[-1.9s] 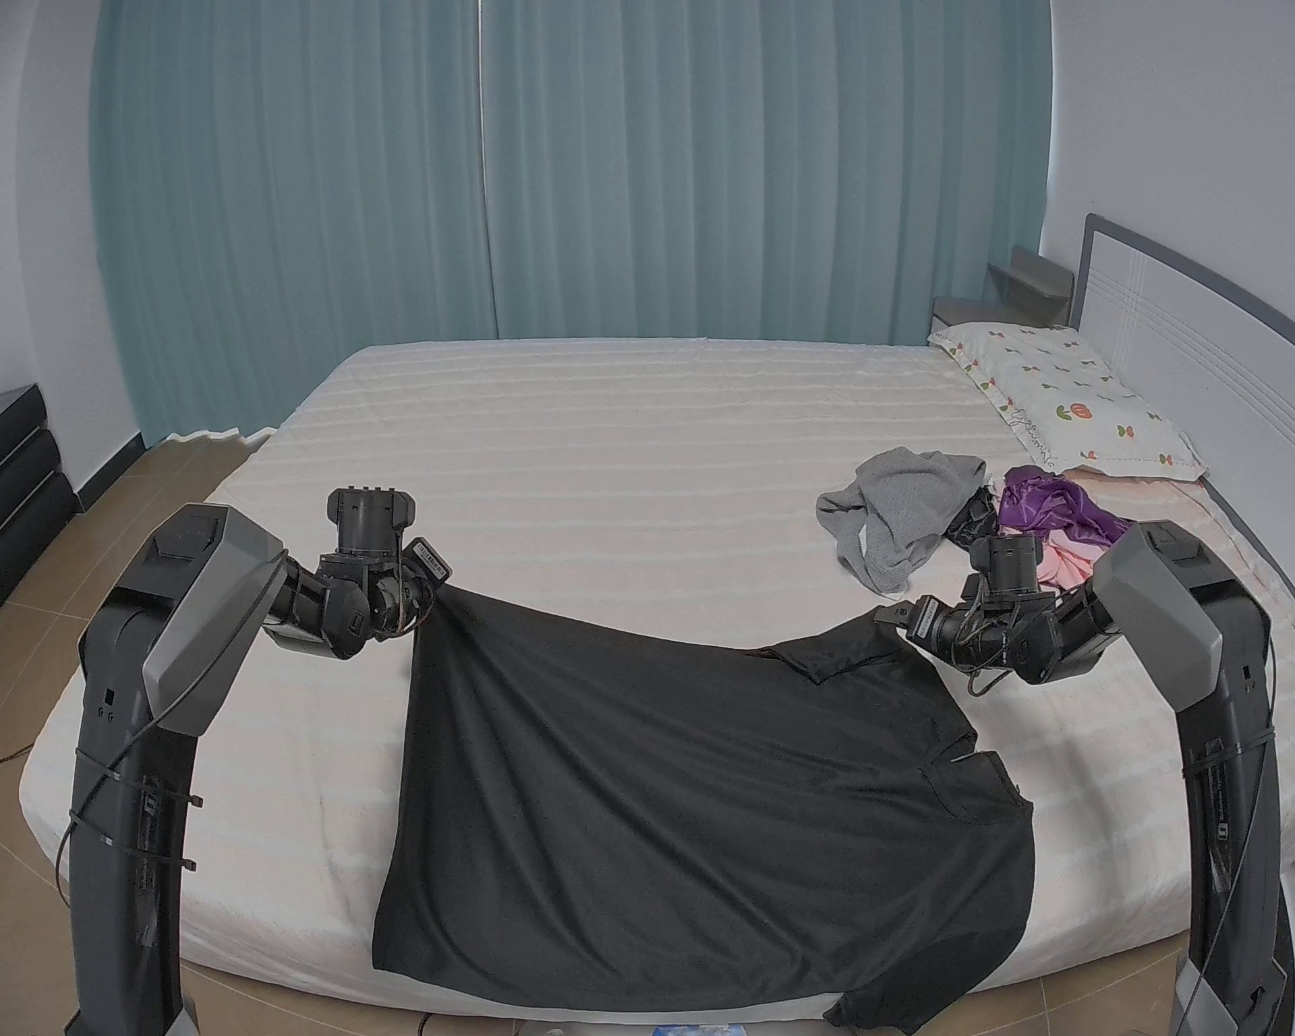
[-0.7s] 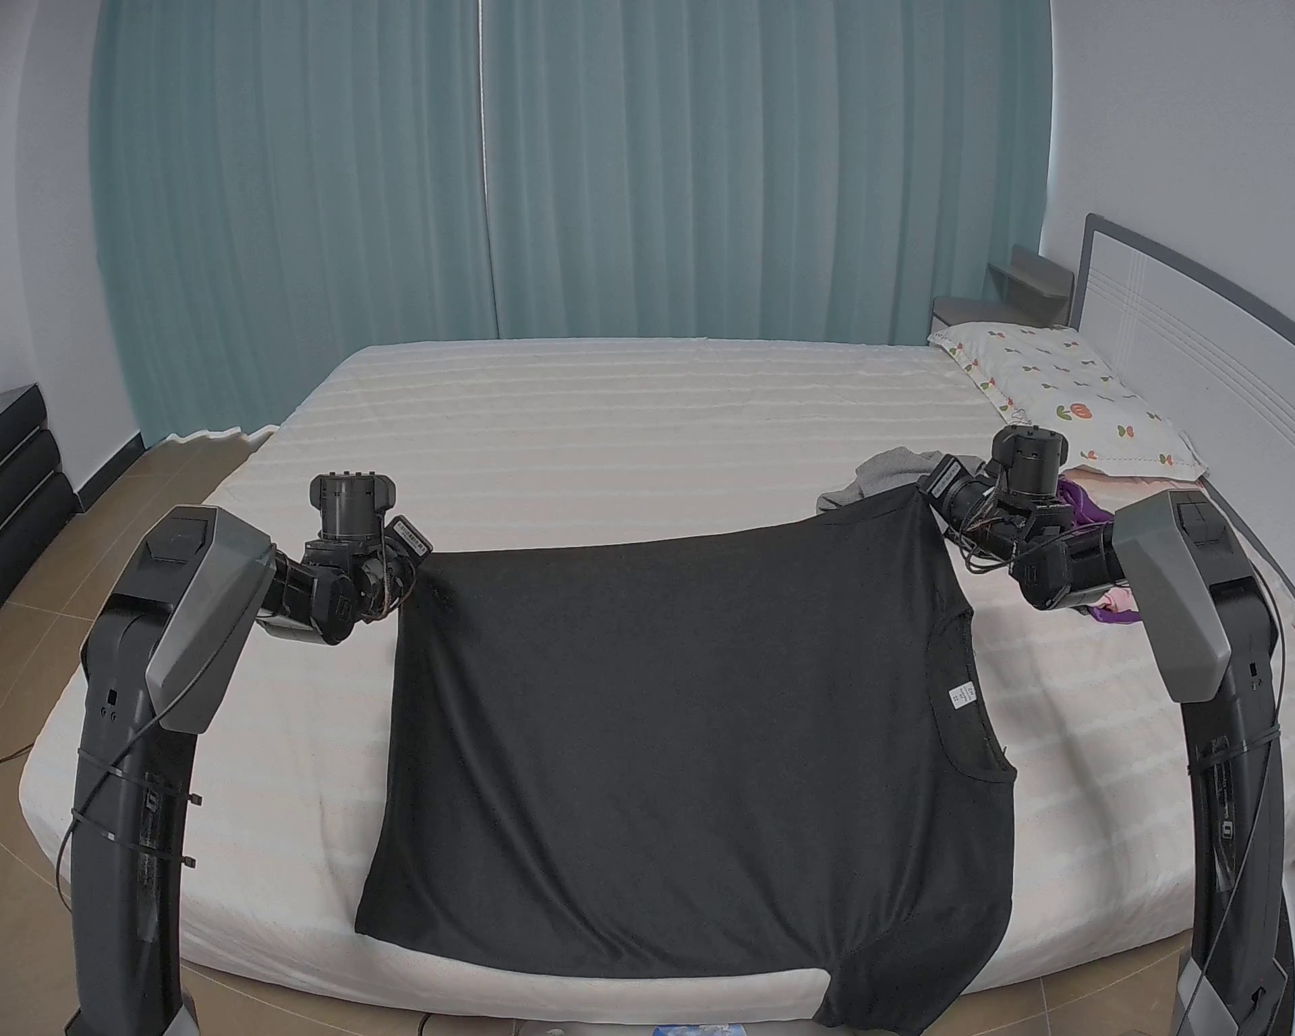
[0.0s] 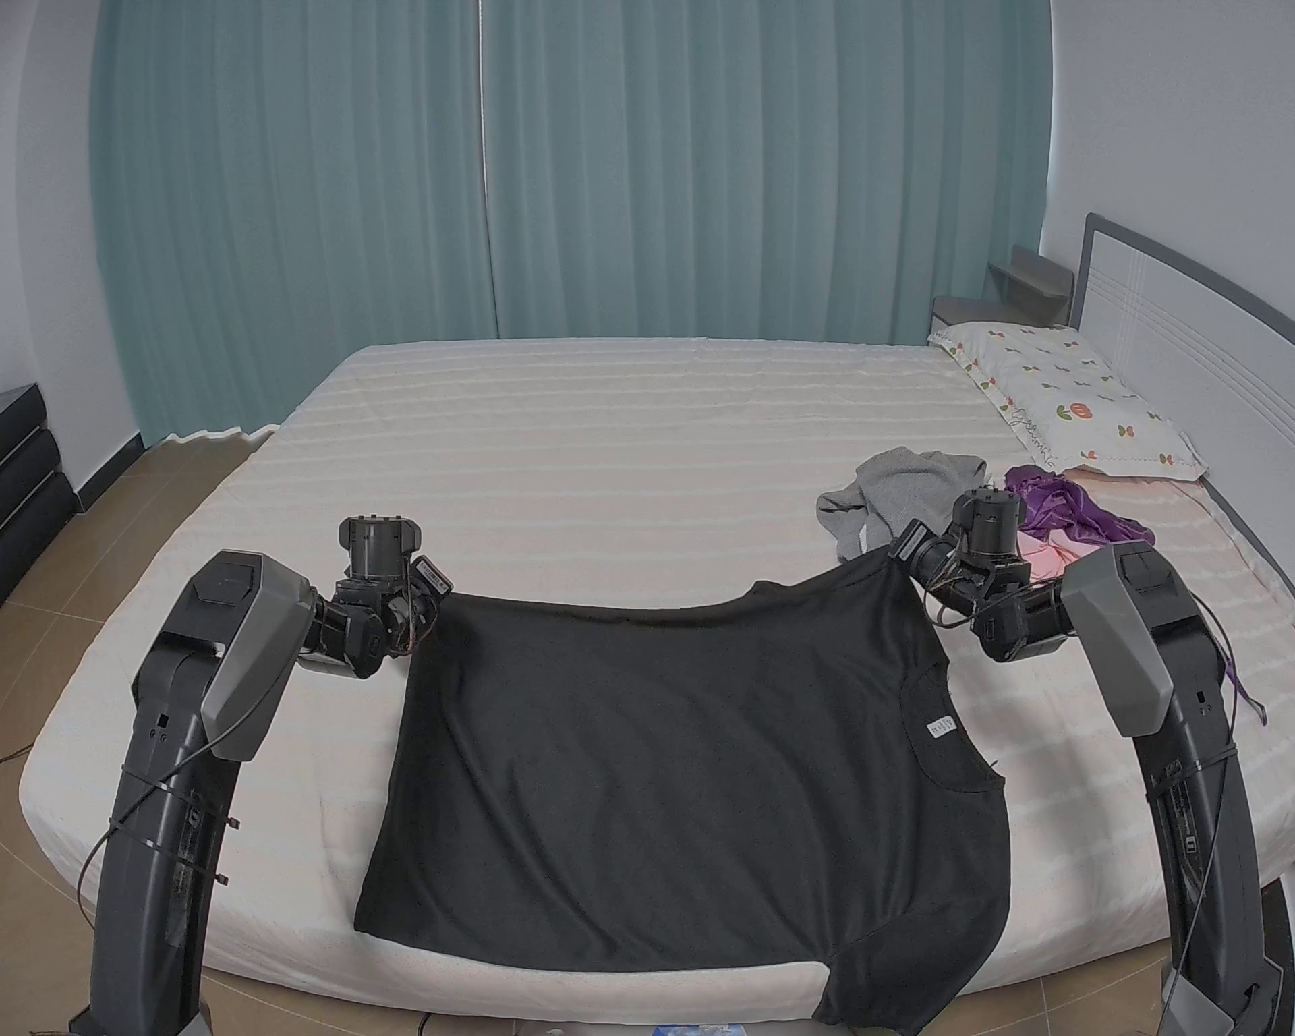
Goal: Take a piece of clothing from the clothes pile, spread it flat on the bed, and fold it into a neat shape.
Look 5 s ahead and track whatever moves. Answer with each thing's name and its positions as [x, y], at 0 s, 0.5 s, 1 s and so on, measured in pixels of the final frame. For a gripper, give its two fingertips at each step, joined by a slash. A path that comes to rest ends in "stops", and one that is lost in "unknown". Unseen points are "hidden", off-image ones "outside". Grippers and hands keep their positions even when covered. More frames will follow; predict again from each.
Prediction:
black T-shirt: [698, 785] [698, 791] [698, 791] [698, 791] [698, 783] [697, 764] [696, 744] [680, 745] stops
robot's left gripper: [422, 596]/[425, 593] [403, 633]/[454, 582] [377, 654]/[429, 598] [349, 753]/[402, 690] [358, 818]/[406, 747] [359, 833]/[408, 763] [369, 828]/[417, 755] [350, 850]/[408, 787] [331, 873]/[391, 817] [340, 861]/[378, 829] [330, 865]/[334, 863]
robot's right gripper: [896, 546]/[900, 549] [877, 557]/[924, 600] [897, 615]/[947, 661] [923, 680]/[969, 732] [945, 731]/[982, 788] [946, 752]/[984, 809] [944, 753]/[982, 809] stops

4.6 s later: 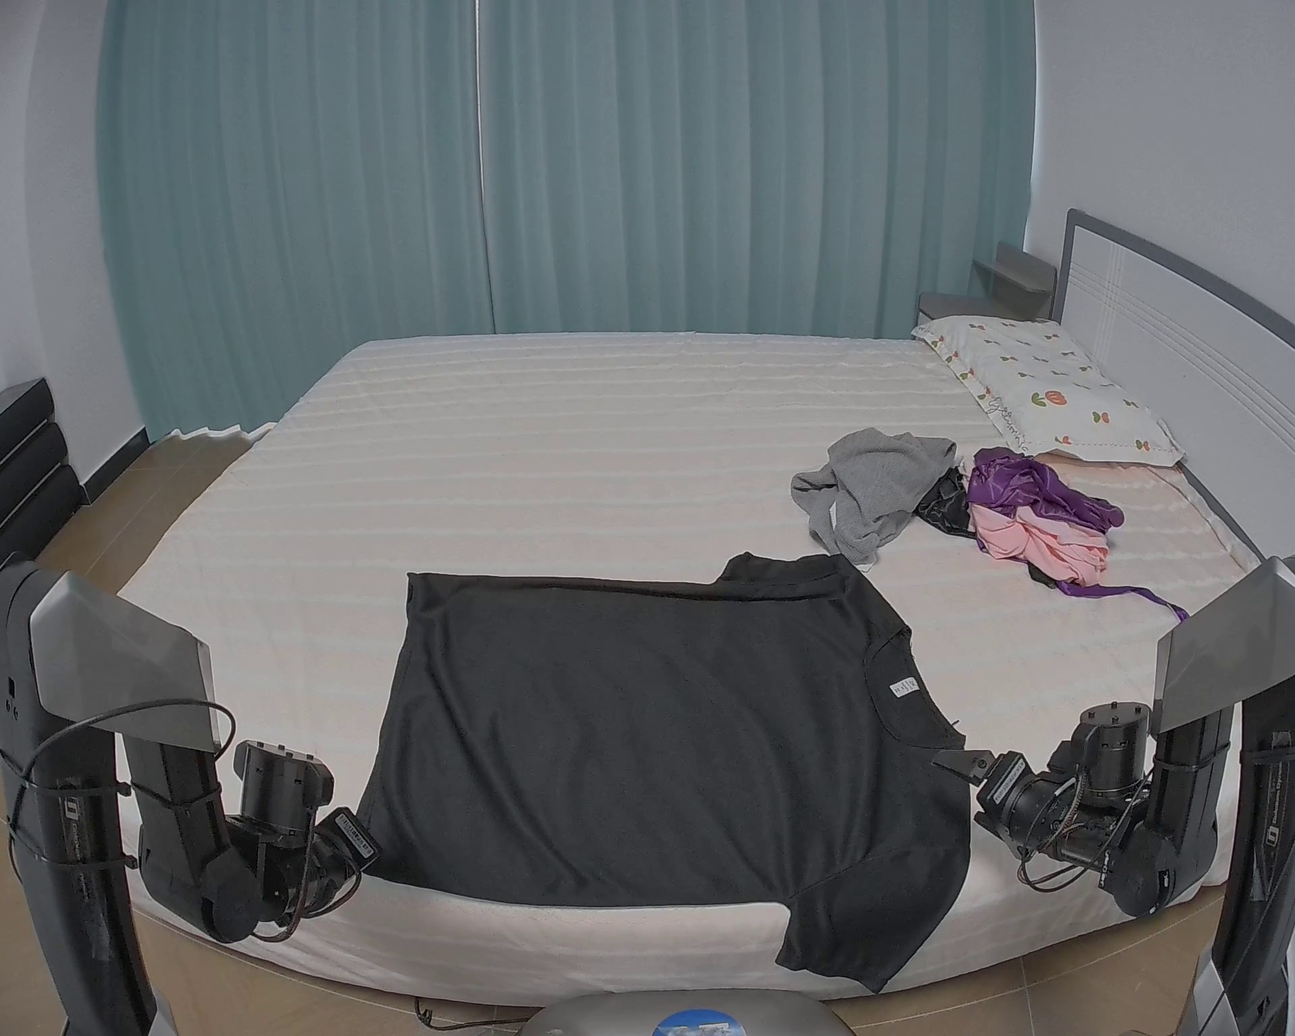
robot's left gripper: [347, 856]/[361, 845] [325, 869]/[329, 867] [312, 877]/[316, 875] [318, 879]/[322, 877] [319, 879]/[323, 877] [321, 881]/[325, 880] [322, 881]/[326, 880] [324, 883]/[329, 882] stops
robot's right gripper: [939, 760]/[978, 816] [939, 760]/[978, 815] [939, 761]/[979, 817] [937, 784]/[986, 829] [945, 783]/[964, 801] [979, 749]/[982, 752] [942, 763]/[990, 806] [959, 780]/[962, 782] [966, 717]/[969, 719] [938, 751]/[991, 785] [917, 845]/[973, 858]

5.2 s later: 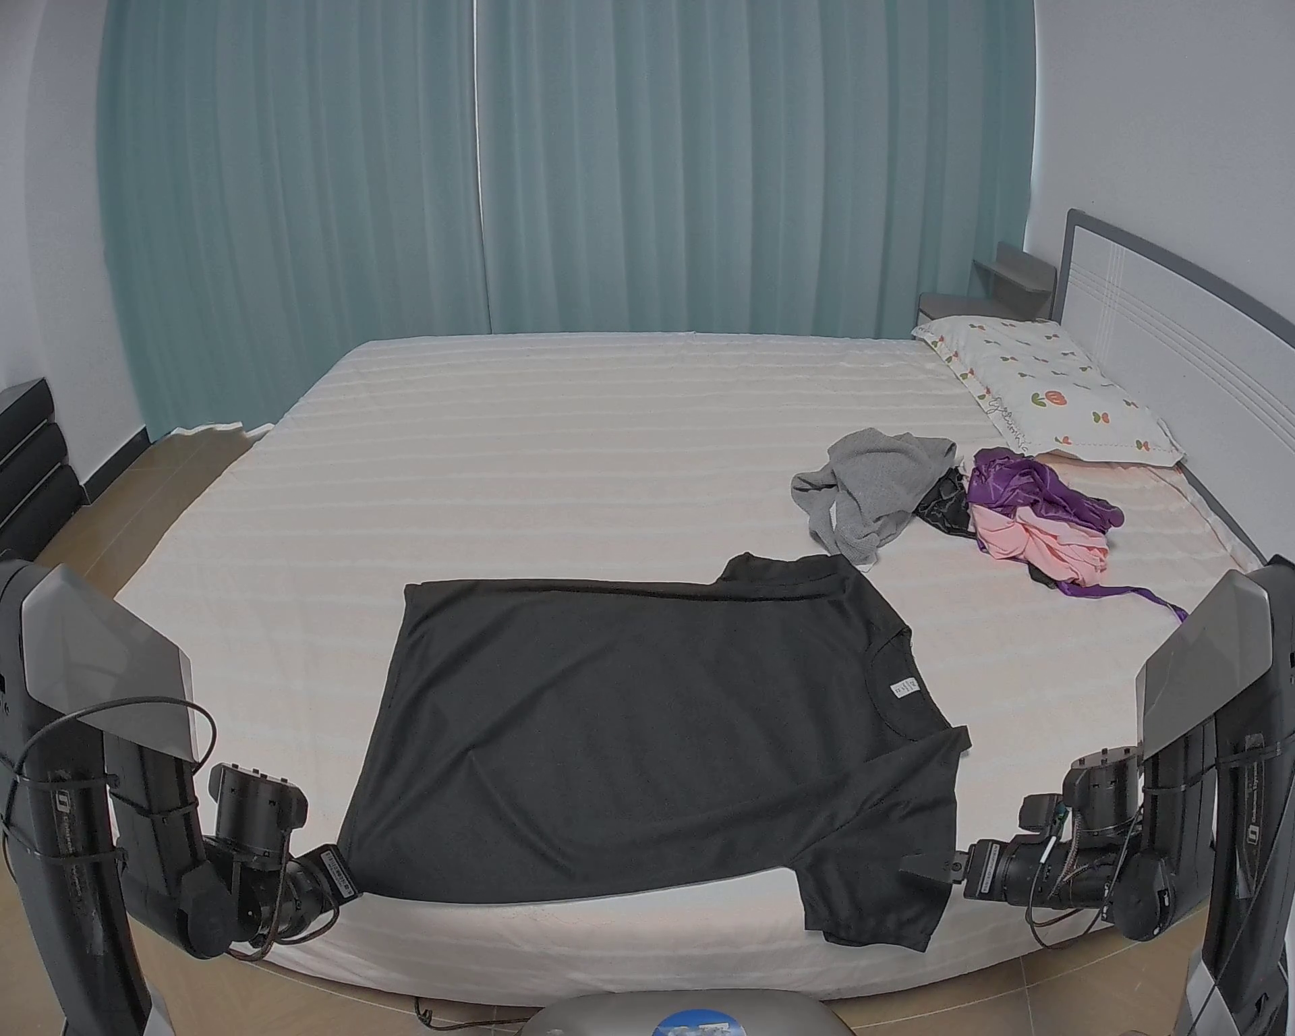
black T-shirt: [668, 736] [670, 738] [671, 740] [672, 743] [683, 747] [690, 749] [690, 749] [690, 749] [689, 750] [687, 752] [684, 762]
robot's left gripper: [332, 885]/[335, 883] [332, 883]/[335, 881] [328, 881]/[332, 879] [317, 869]/[321, 867] [310, 883]/[314, 881] [320, 894]/[324, 893] [349, 881]/[418, 862] [368, 884]/[440, 889] [406, 891]/[415, 892] [391, 889]/[396, 890] [355, 901]/[360, 902]
robot's right gripper: [906, 862]/[964, 873] [915, 855]/[938, 860] [965, 859]/[968, 860] [991, 868]/[994, 869] [1008, 894]/[1011, 894] [1010, 897]/[1014, 897] [1007, 893]/[1010, 892] [1003, 891]/[1006, 891] [1002, 890]/[1006, 890] [1002, 895]/[1006, 894] [1005, 912]/[1009, 912]

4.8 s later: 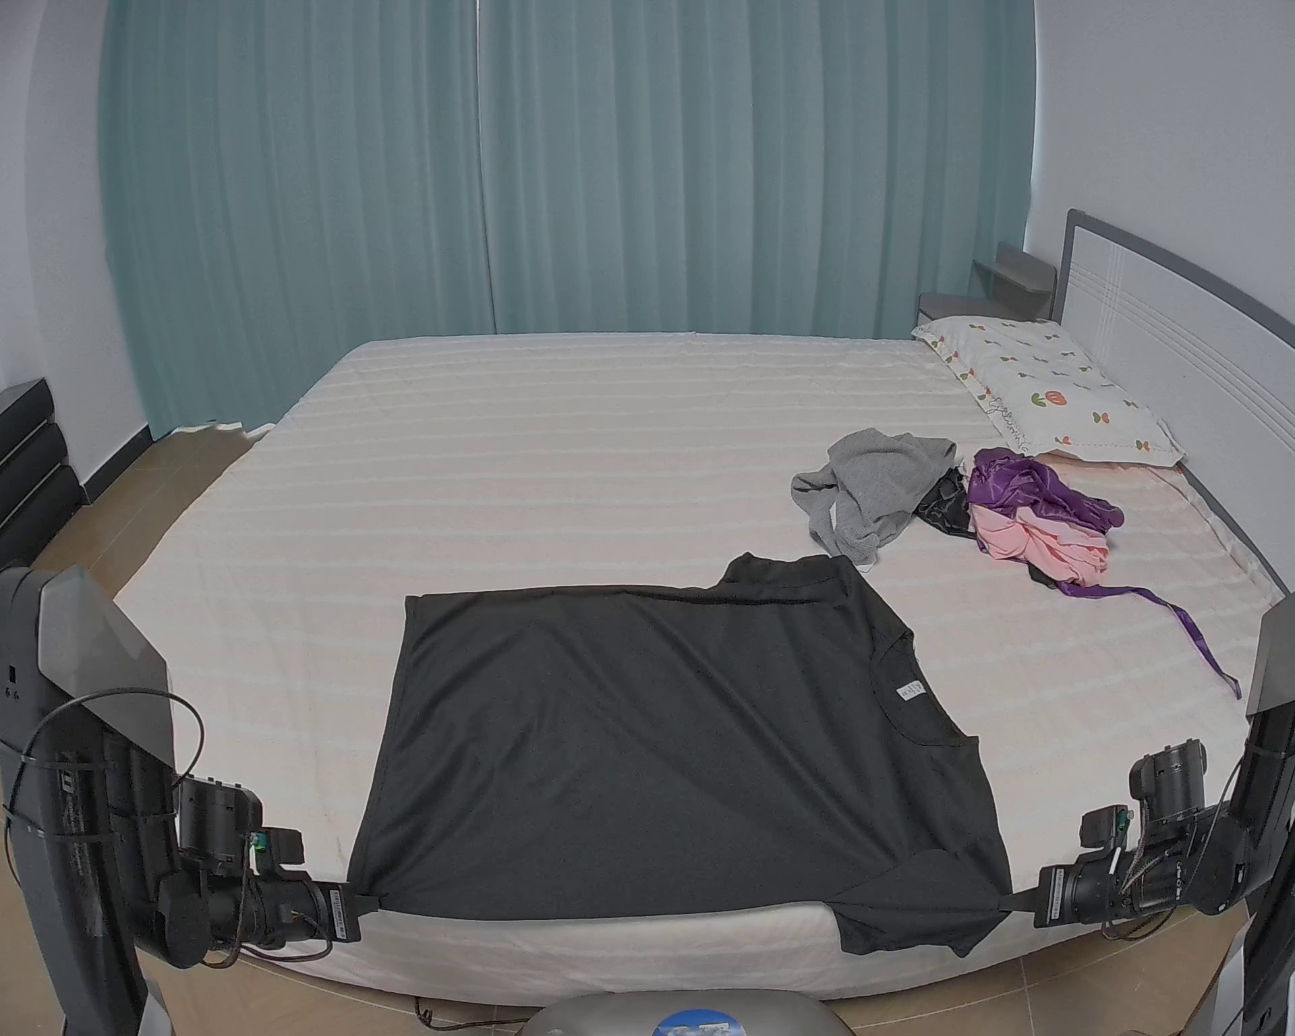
black T-shirt: [686, 755] [682, 773] [680, 791] [678, 800] [681, 772] [682, 753] stops
robot's left gripper: [371, 904]/[375, 905] [347, 924]/[352, 925] [336, 955]/[341, 956] [318, 955]/[323, 956] [325, 862]/[330, 861] [337, 835]/[342, 833] [327, 821]/[332, 820] [319, 846]/[324, 845] [333, 810]/[338, 808] [342, 789]/[347, 788] [334, 786]/[339, 785]
robot's right gripper: [1003, 904]/[1007, 903] [1013, 915]/[1016, 915] [1023, 929]/[1026, 928] [1033, 919]/[1037, 918] [1037, 841]/[1040, 841] [1039, 819]/[1042, 818] [1031, 810]/[1034, 810] [1032, 849]/[1035, 849] [1020, 800]/[1024, 800] [988, 741]/[991, 741] [988, 731]/[991, 731]

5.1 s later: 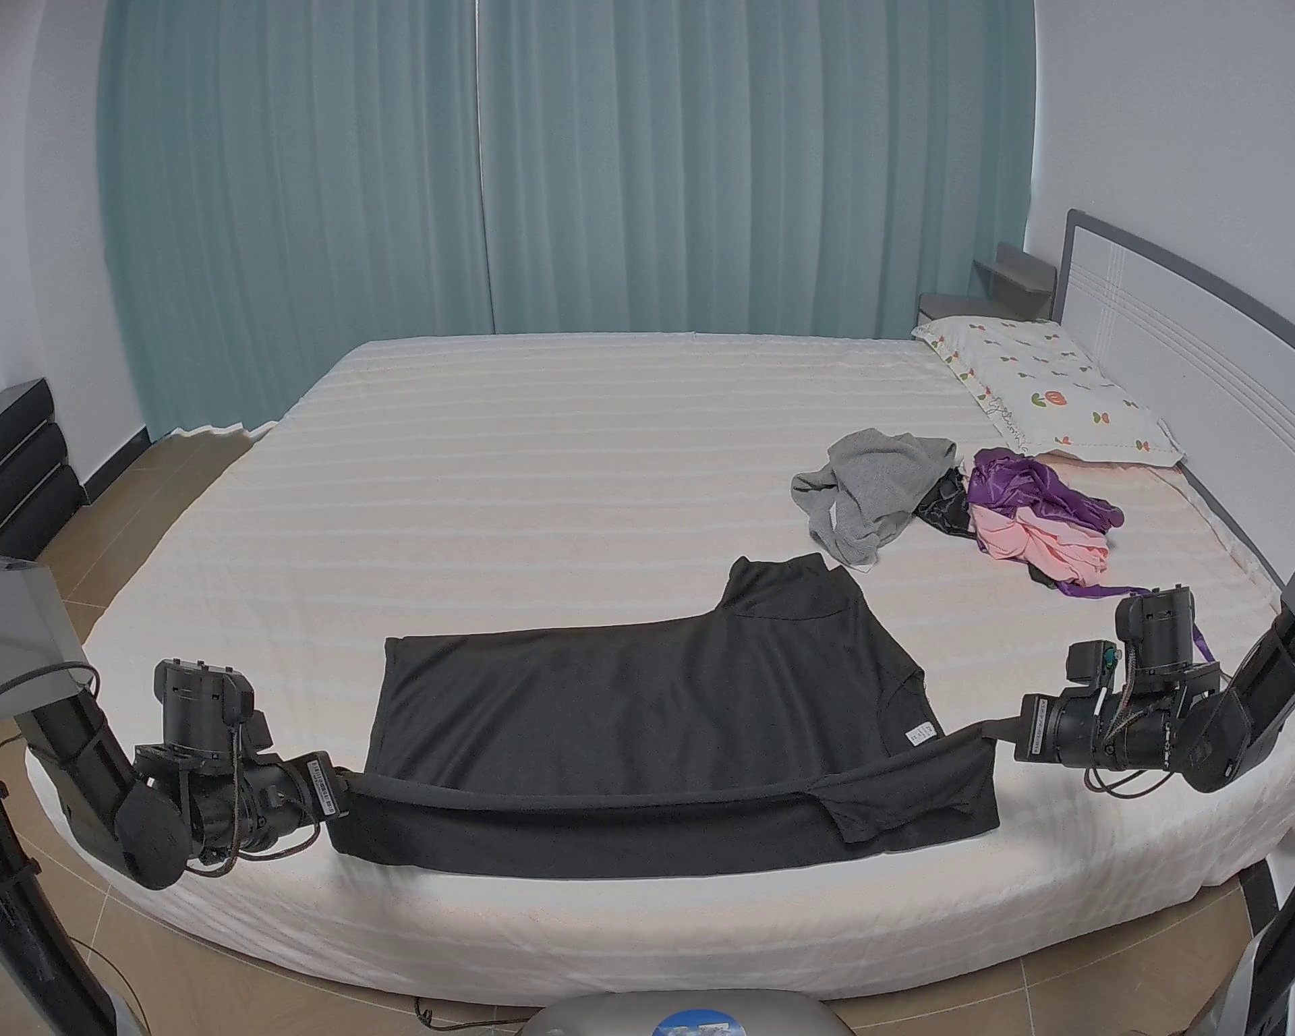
robot's left gripper: [335, 786]/[340, 785] [359, 775]/[363, 774] [379, 765]/[386, 761] [358, 772]/[419, 726] [341, 760]/[391, 698] [353, 795]/[411, 737] [368, 790]/[413, 750] [373, 768]/[376, 765] stops
robot's right gripper: [987, 731]/[991, 731] [968, 718]/[971, 719] [947, 724]/[953, 726] [908, 710]/[966, 742] [892, 679]/[942, 736] [888, 698]/[939, 753] [892, 698]/[943, 752] [903, 718]/[961, 758] [903, 730]/[959, 764] [895, 726]/[946, 760] [905, 748]/[933, 762]

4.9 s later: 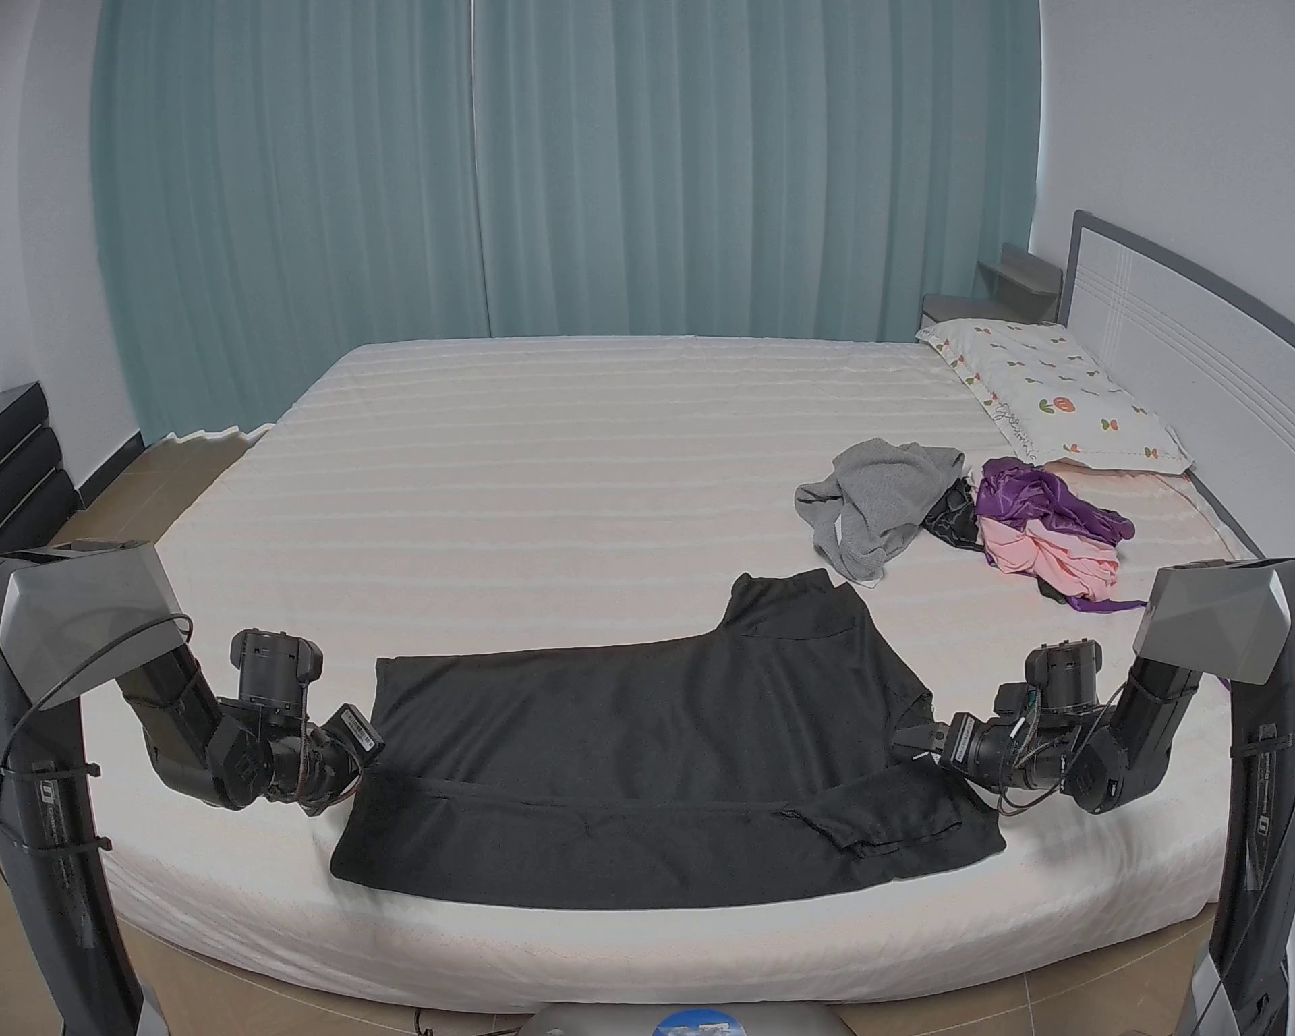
robot's left gripper: [370, 763]/[373, 760] [365, 760]/[368, 757] [358, 754]/[363, 749] [348, 778]/[409, 728] [384, 784]/[390, 780] [360, 783]/[364, 780] [360, 783]/[366, 779] [347, 723]/[407, 671] [374, 685]/[430, 638] [367, 682]/[420, 637] [377, 643]/[380, 640]
robot's right gripper: [896, 739]/[940, 764] [927, 756]/[930, 758] [940, 754]/[943, 756] [940, 755]/[942, 757] [940, 755]/[942, 757] [944, 749]/[947, 750] [946, 753]/[949, 754] [940, 755]/[943, 757] stops

